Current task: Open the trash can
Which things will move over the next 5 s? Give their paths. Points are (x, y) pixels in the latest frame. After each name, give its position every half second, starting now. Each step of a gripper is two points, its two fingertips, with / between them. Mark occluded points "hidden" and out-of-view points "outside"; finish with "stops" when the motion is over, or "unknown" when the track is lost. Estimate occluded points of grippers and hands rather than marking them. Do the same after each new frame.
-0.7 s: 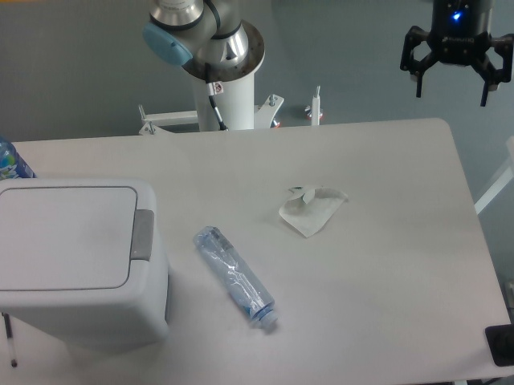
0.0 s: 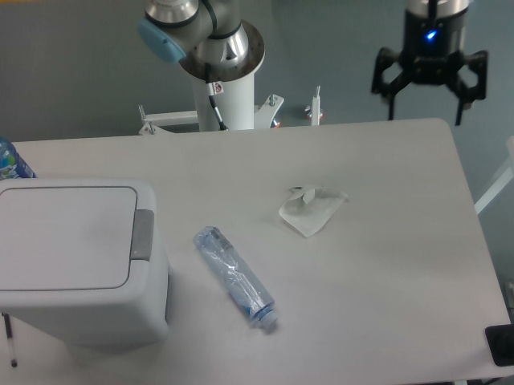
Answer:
white trash can lid: (64, 237) (64, 237) (64, 237) (64, 237) (64, 237) (64, 237) (64, 237) (64, 237) (64, 237) (17, 208) (5, 207)
gripper: (453, 125)/(390, 121) (373, 172)/(310, 173) (278, 209)/(217, 205) (236, 238)/(174, 233) (214, 257)/(151, 253) (213, 256)/(152, 253) (210, 257)/(149, 253) (210, 257)/(149, 253) (210, 257)/(149, 254) (210, 257)/(150, 253) (212, 255)/(146, 250)

